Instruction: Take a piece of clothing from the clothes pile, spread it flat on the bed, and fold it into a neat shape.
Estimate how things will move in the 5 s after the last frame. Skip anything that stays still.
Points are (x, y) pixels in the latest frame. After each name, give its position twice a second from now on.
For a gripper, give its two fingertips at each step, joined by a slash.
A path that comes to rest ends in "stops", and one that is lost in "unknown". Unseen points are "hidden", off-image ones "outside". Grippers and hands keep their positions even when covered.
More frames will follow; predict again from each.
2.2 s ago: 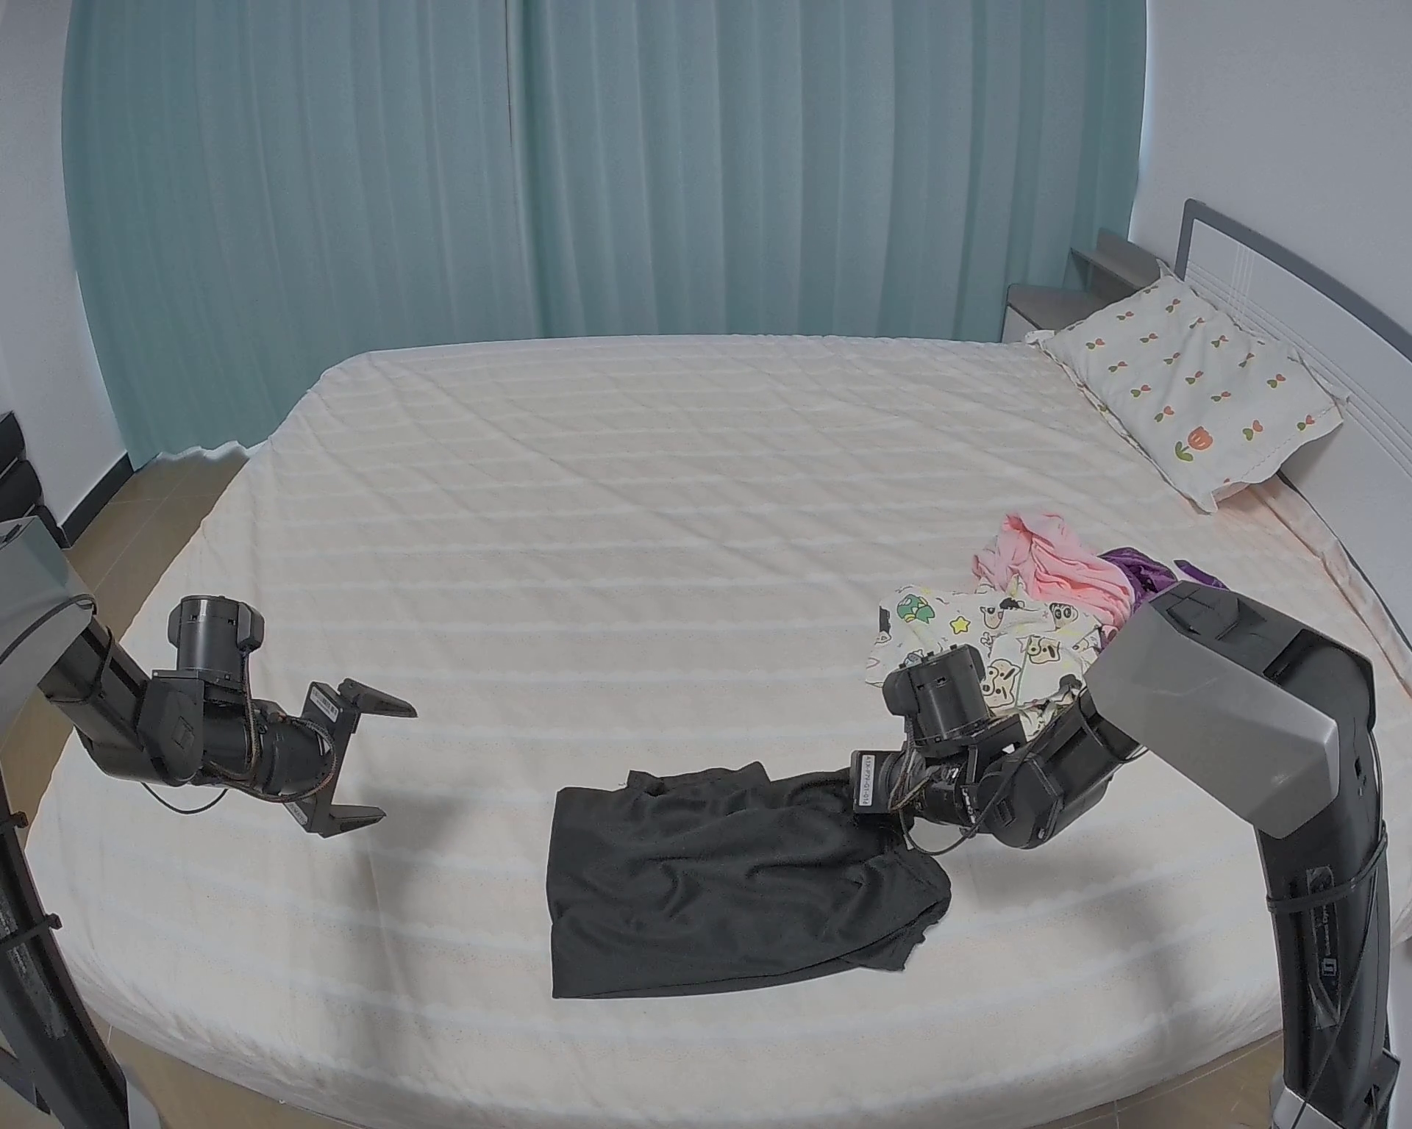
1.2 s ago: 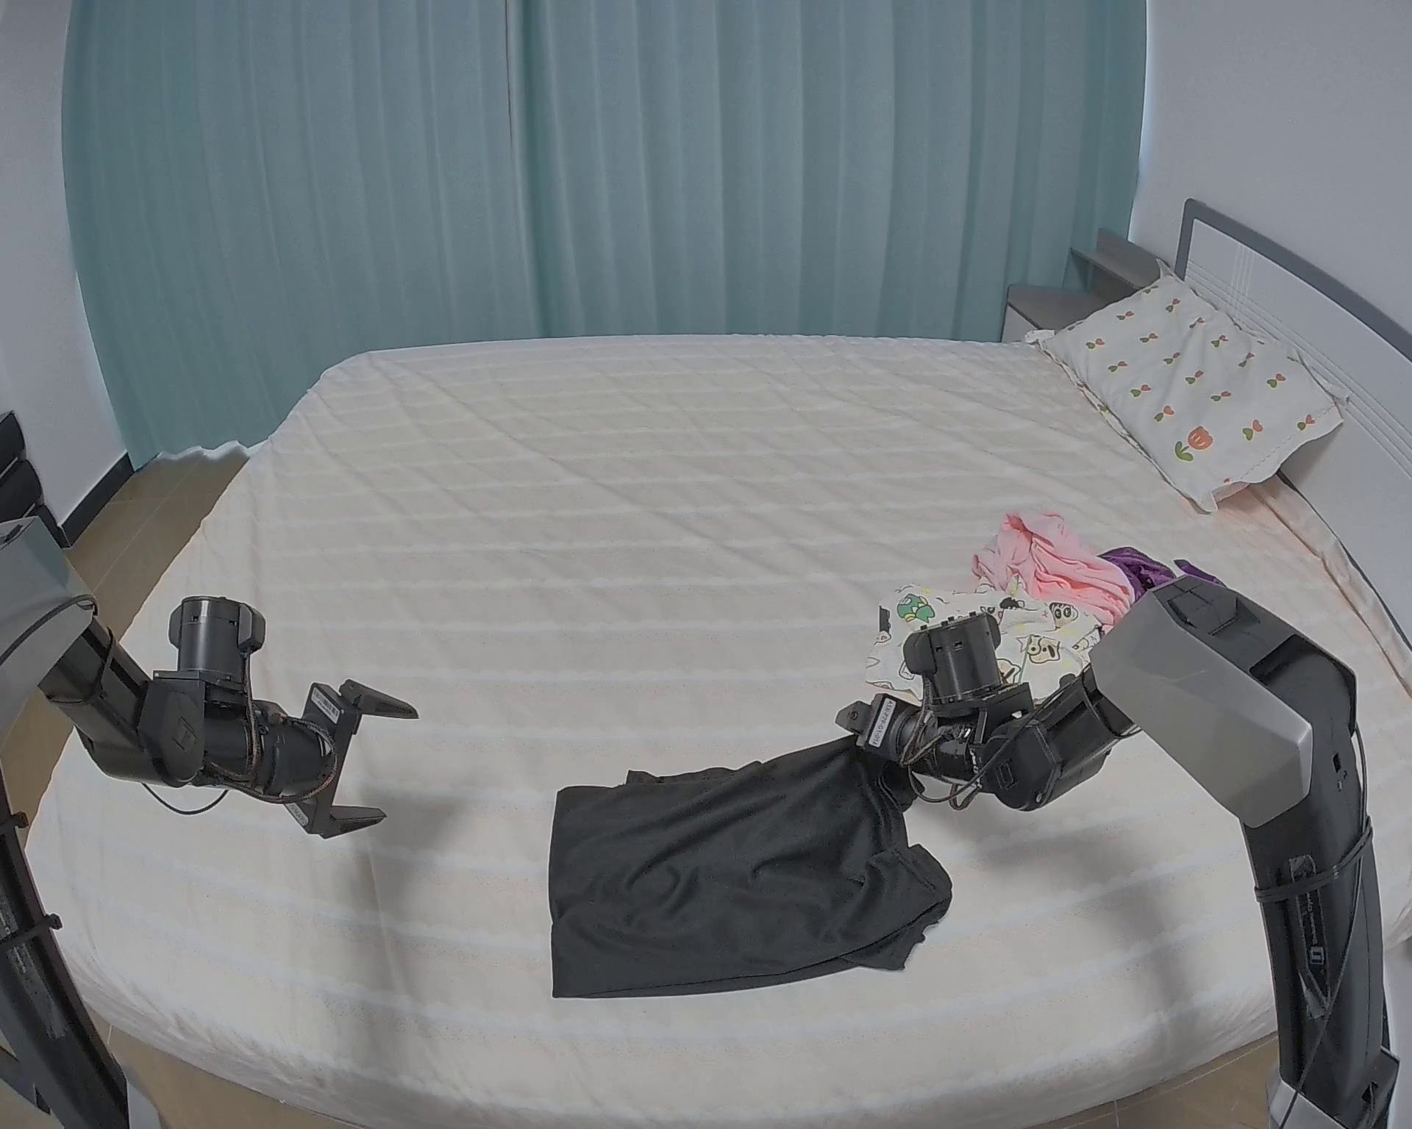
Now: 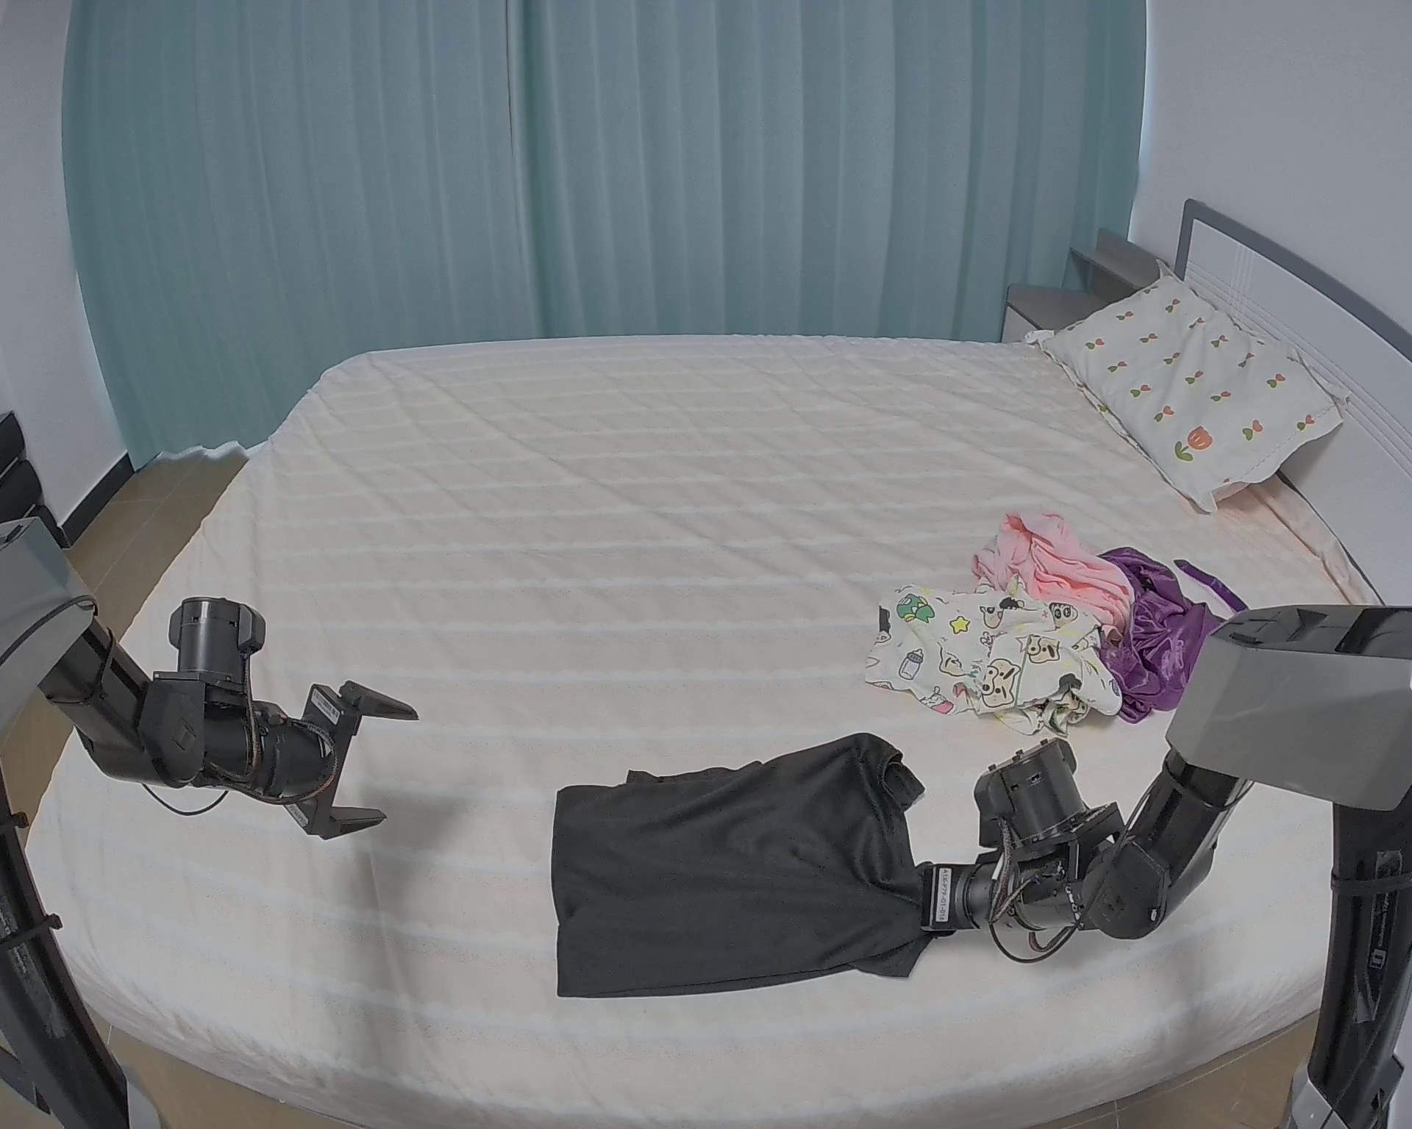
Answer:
robot's right gripper: (926, 900)/(933, 900) (926, 920)/(965, 918) (892, 793)/(980, 806) (857, 759)/(911, 777) (887, 750)/(892, 753) (896, 749)/(906, 755) (889, 745)/(964, 787) (903, 868)/(987, 884) (956, 923)/(961, 923) (949, 934)/(983, 934) (939, 872)/(1017, 906)

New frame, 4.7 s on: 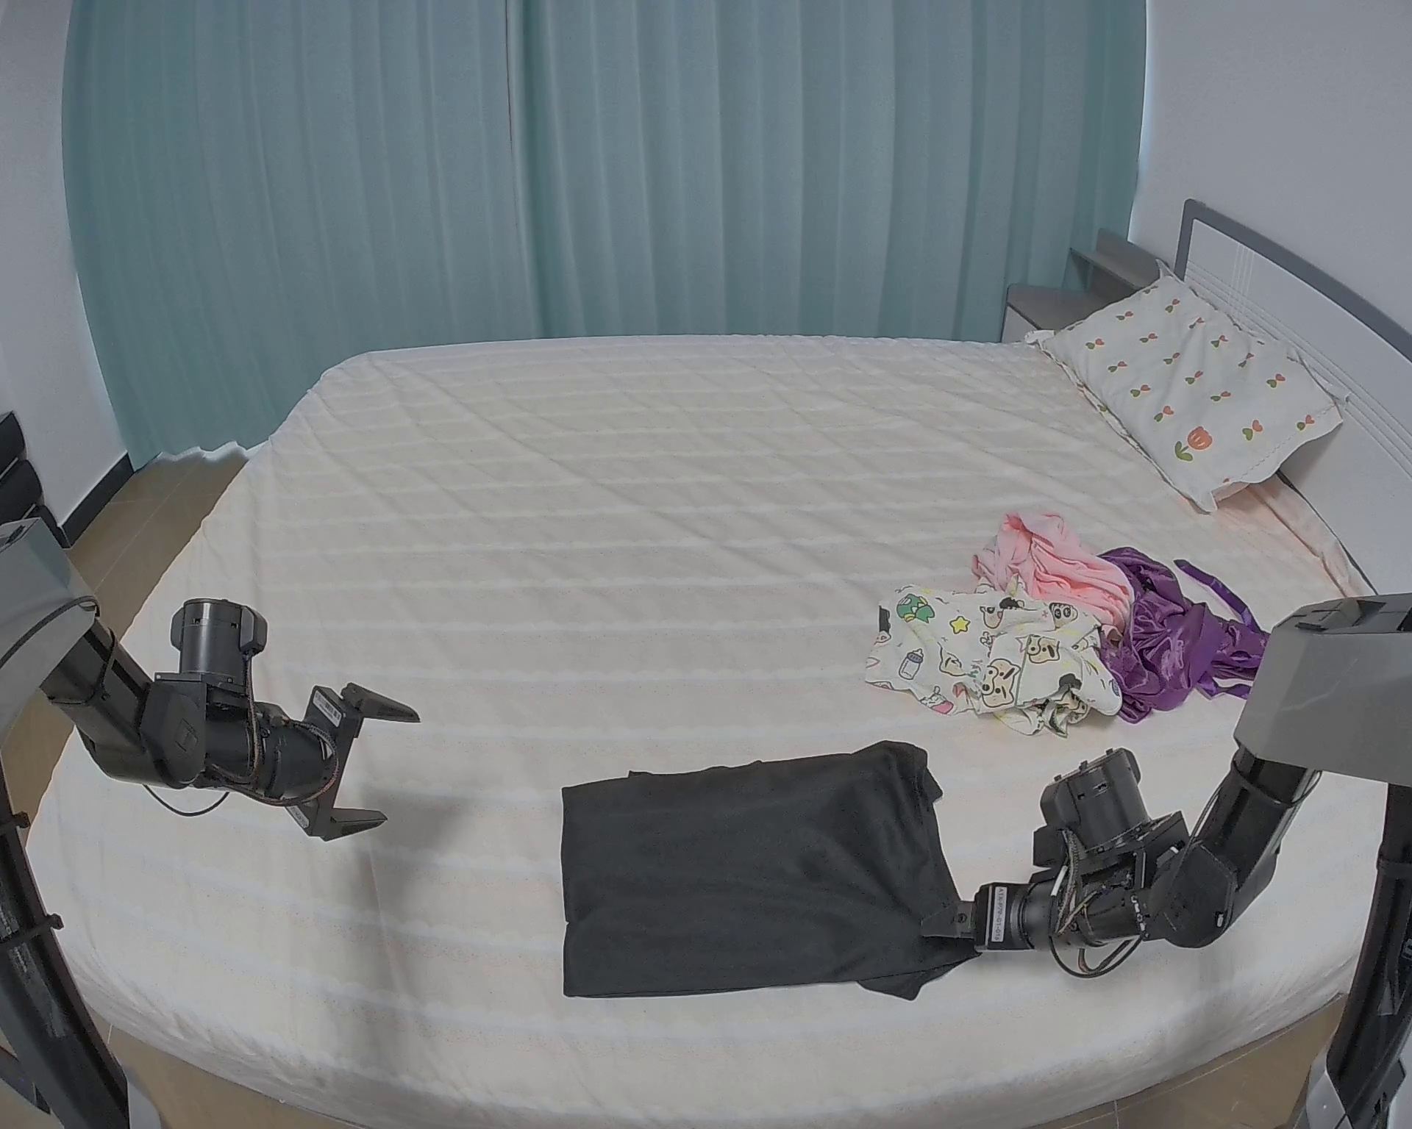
black shirt: (761, 878) (761, 878) (755, 856) (692, 808) (675, 824) (675, 874) stops
robot's left gripper: (382, 814)/(414, 718) (382, 816)/(415, 722) (414, 826)/(454, 733) (421, 813)/(463, 721) (426, 818)/(469, 728) (428, 833)/(485, 759) (457, 857)/(537, 832) (472, 866)/(559, 855) (491, 861)/(576, 849) (516, 864)/(597, 852) (540, 861)/(547, 860)
robot's right gripper: (929, 922)/(1015, 926) (935, 850)/(1006, 889) (937, 868)/(1006, 905) stops

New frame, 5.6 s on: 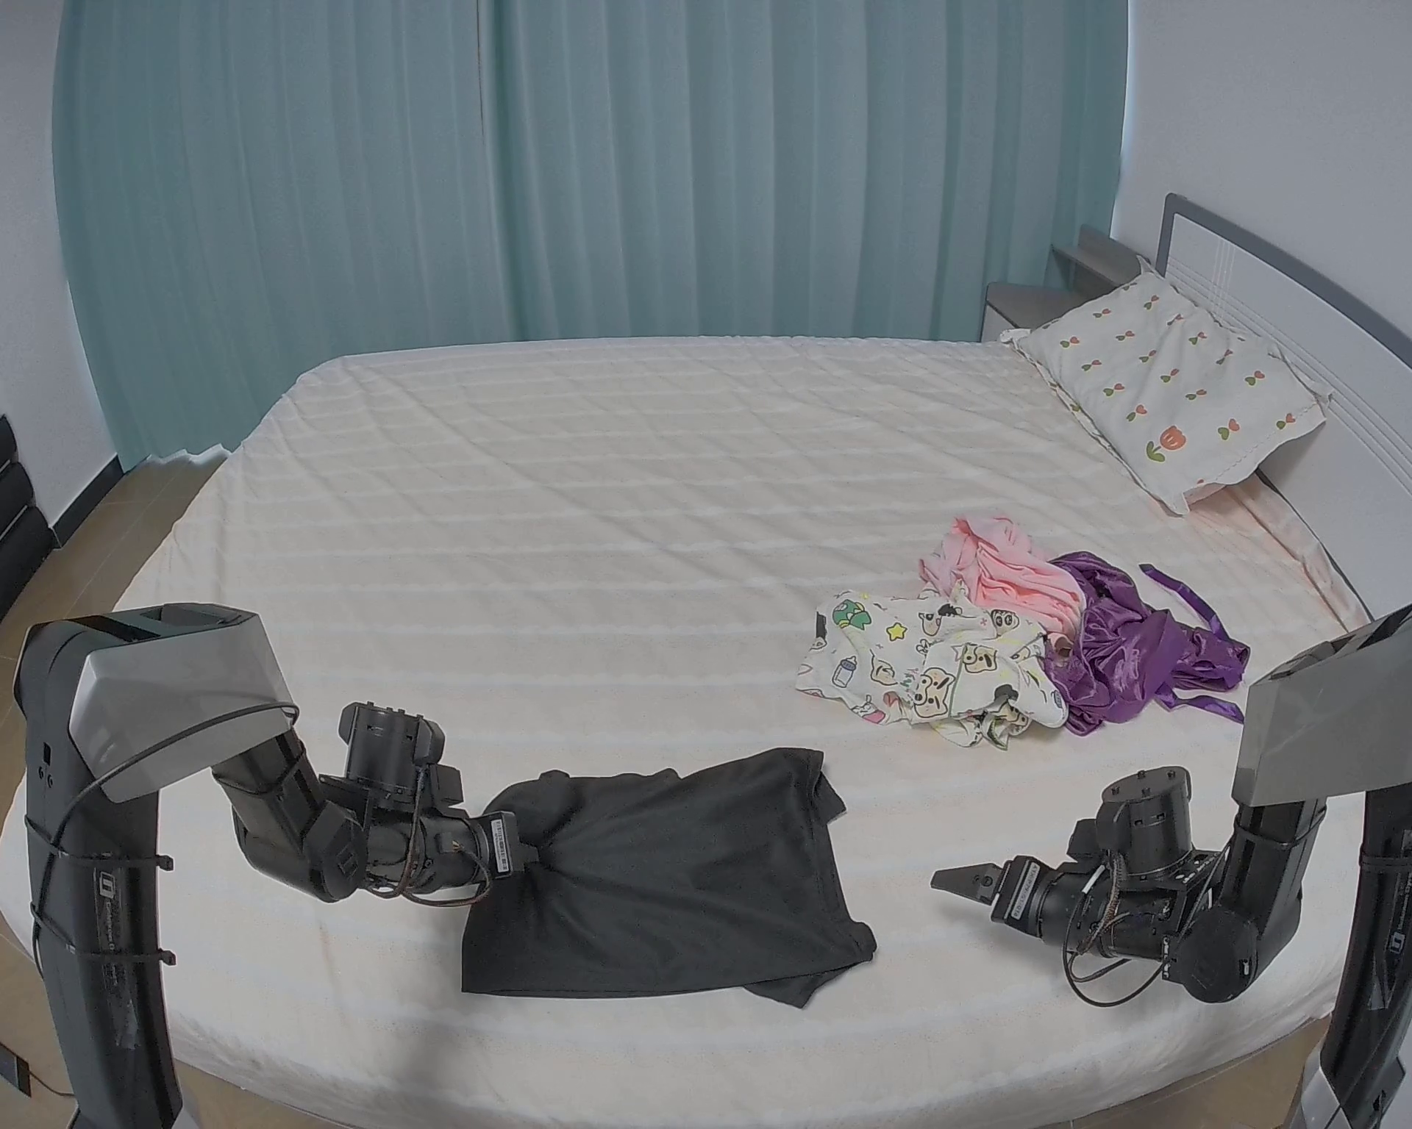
black shirt: (660, 880) (638, 882) (612, 880) (592, 881) (593, 887) (593, 891) (594, 891) (597, 891) (600, 891) (602, 883) (604, 857)
robot's left gripper: (524, 854)/(531, 853) (497, 845)/(504, 844) (472, 833)/(479, 831) (451, 836)/(457, 833) (408, 859)/(476, 833) (361, 854)/(413, 797) (351, 859)/(398, 801) (350, 864)/(398, 806) (354, 913)/(420, 897) (380, 949)/(450, 938) (395, 932)/(476, 933)
robot's right gripper: (938, 876)/(1006, 911) (938, 876)/(1007, 911) (938, 877)/(1006, 912) (937, 877)/(1006, 912) (915, 883)/(987, 915) (795, 906)/(887, 922) (716, 961)/(810, 952) (789, 986)/(794, 985) (744, 989)/(846, 970) (747, 974)/(849, 957) (742, 962)/(844, 947)

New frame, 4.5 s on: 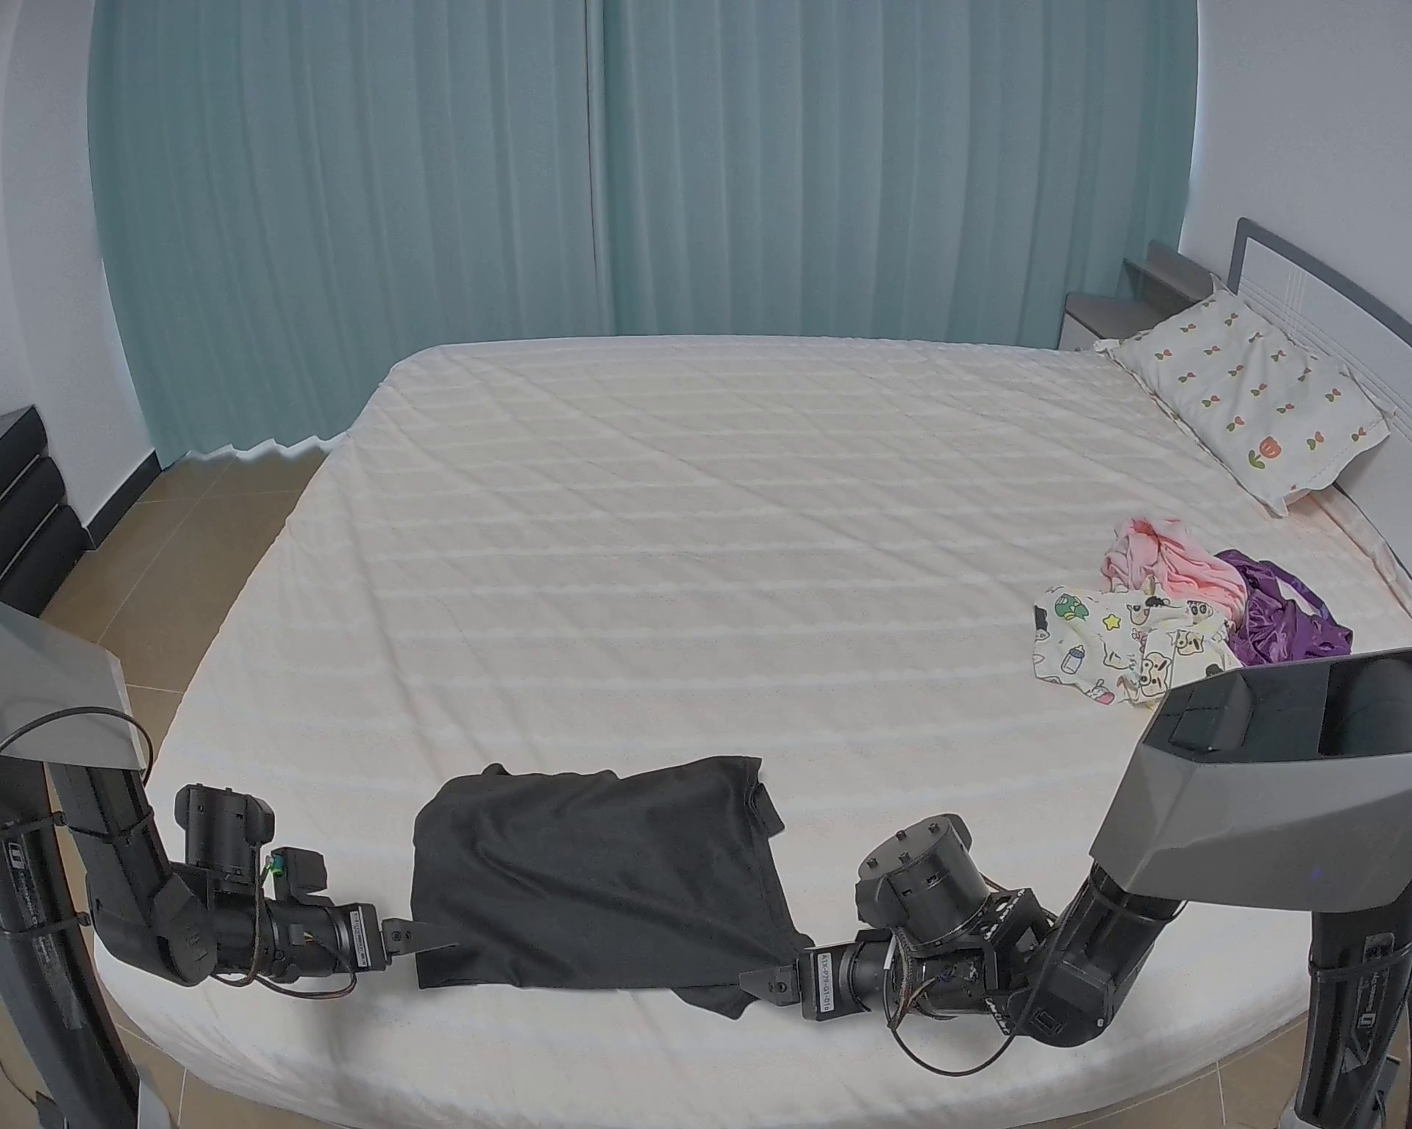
robot's left gripper: (381, 945)/(452, 936) (395, 931)/(477, 932) (435, 939)/(464, 939) (433, 954)/(438, 954) (430, 961)/(435, 961) (425, 976)/(433, 977) (362, 910)/(444, 897) (393, 773)/(462, 730) (417, 790)/(484, 746) (439, 766)/(443, 763) (435, 759)/(438, 756)
robot's right gripper: (747, 973)/(849, 957) (742, 962)/(844, 947) (740, 953)/(842, 940) (723, 958)/(824, 945) (782, 964)/(787, 963) (768, 994)/(815, 985) (744, 909)/(847, 902) (715, 753)/(808, 781) (724, 744)/(808, 780) (766, 751)/(771, 753) (777, 741)/(781, 743)

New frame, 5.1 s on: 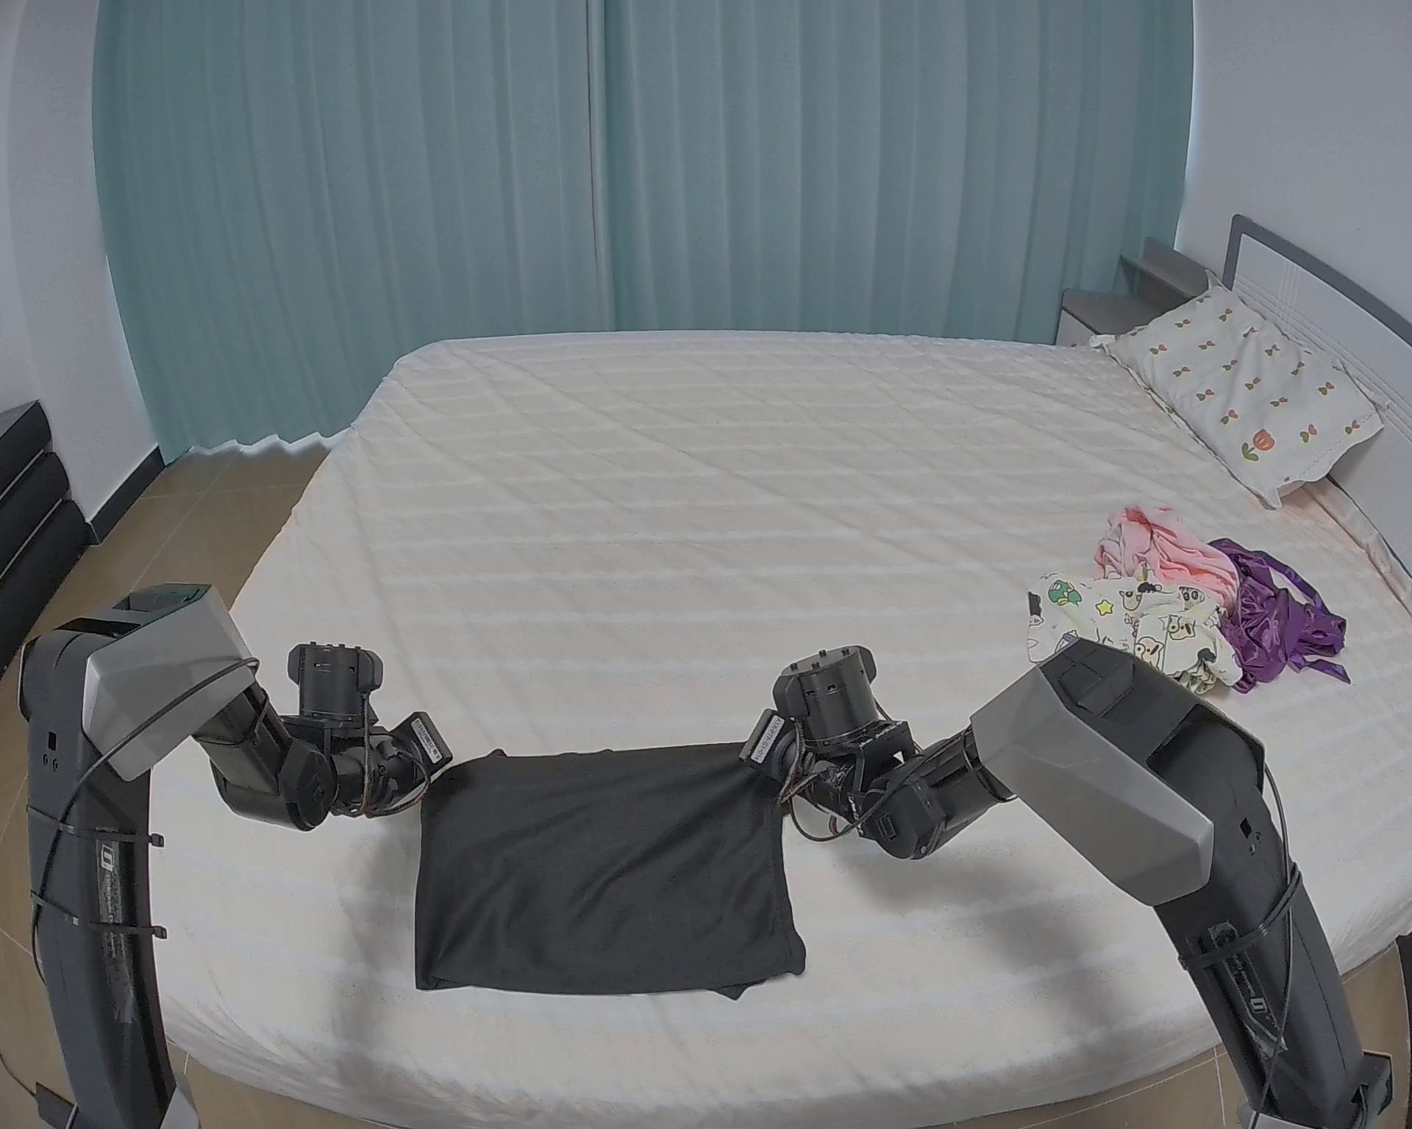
robot's left gripper: (433, 762)/(440, 756) (389, 773)/(448, 717) (317, 732)/(377, 666) (240, 774)/(299, 712) (207, 903)/(260, 878) (191, 973)/(250, 1000) (126, 962)/(194, 1023) (61, 928)/(155, 984) (65, 940)/(164, 992) stops
robot's right gripper: (774, 739)/(783, 744) (779, 701)/(858, 747) (917, 686)/(1006, 734) (1151, 699)/(1229, 735) (1286, 858)/(1348, 853) (1315, 926)/(1377, 905) (1332, 941)/(1402, 896) (1333, 944)/outside (1331, 946)/(1411, 893) (1331, 947)/(1398, 902) (1321, 958)/(1409, 882)

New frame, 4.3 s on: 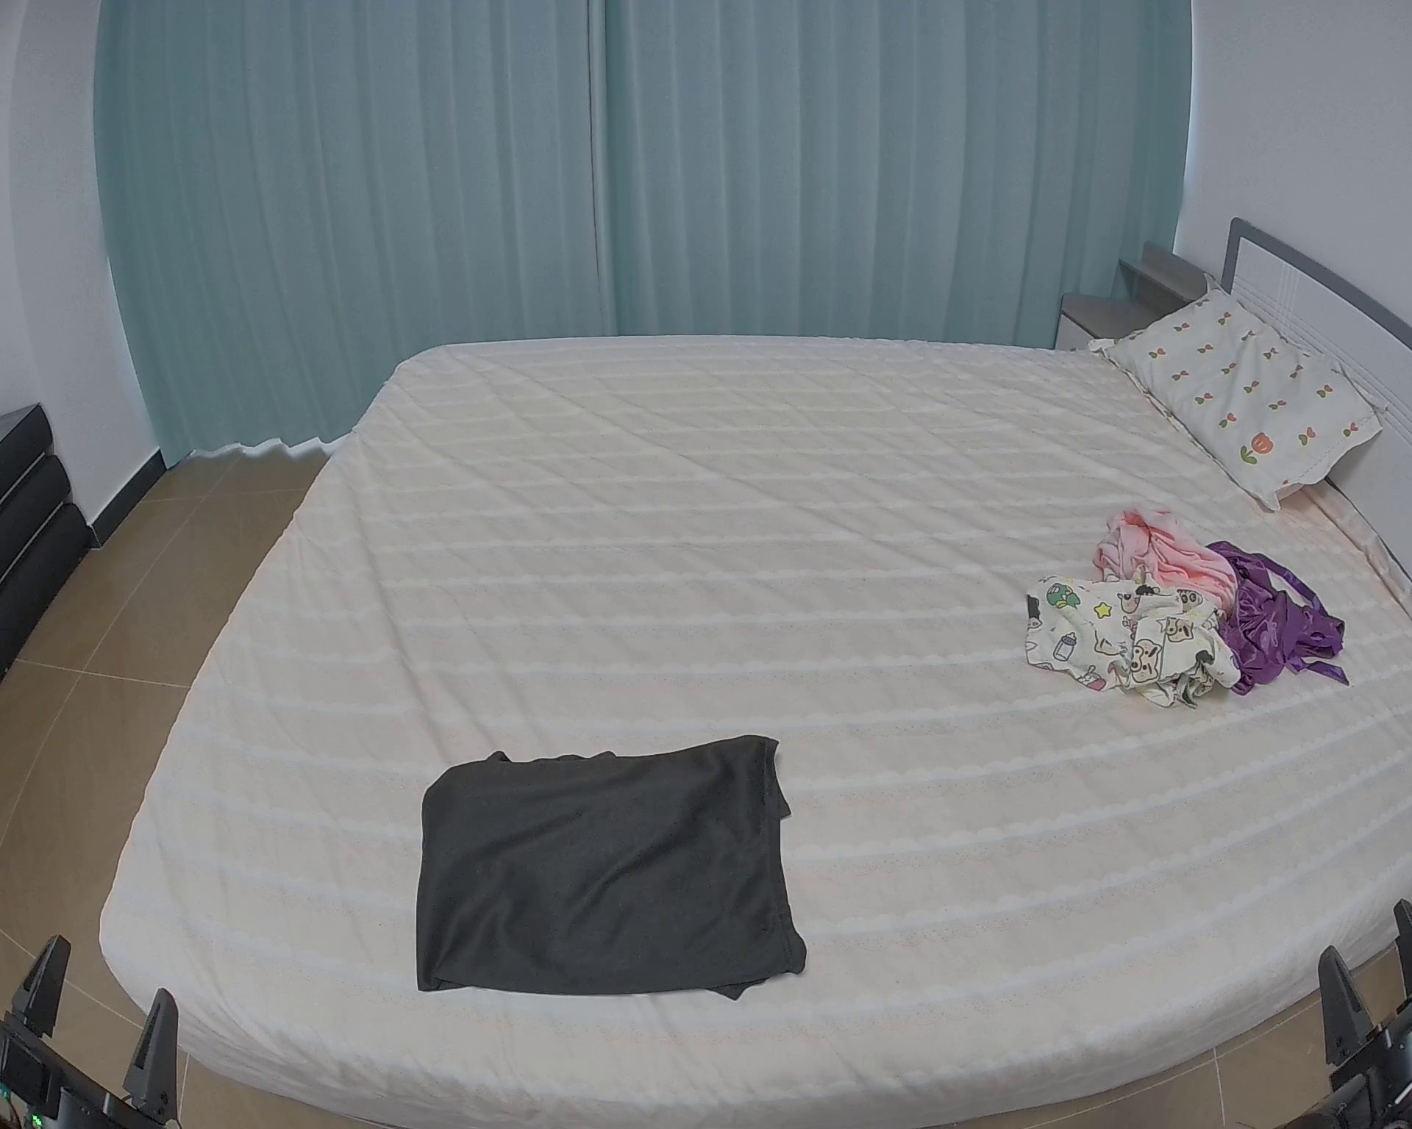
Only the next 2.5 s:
robot's right gripper: (1332, 946)/(1399, 903) (1326, 953)/(1405, 888) (1313, 967)/(1395, 898) (1326, 951)/(1404, 896) stops

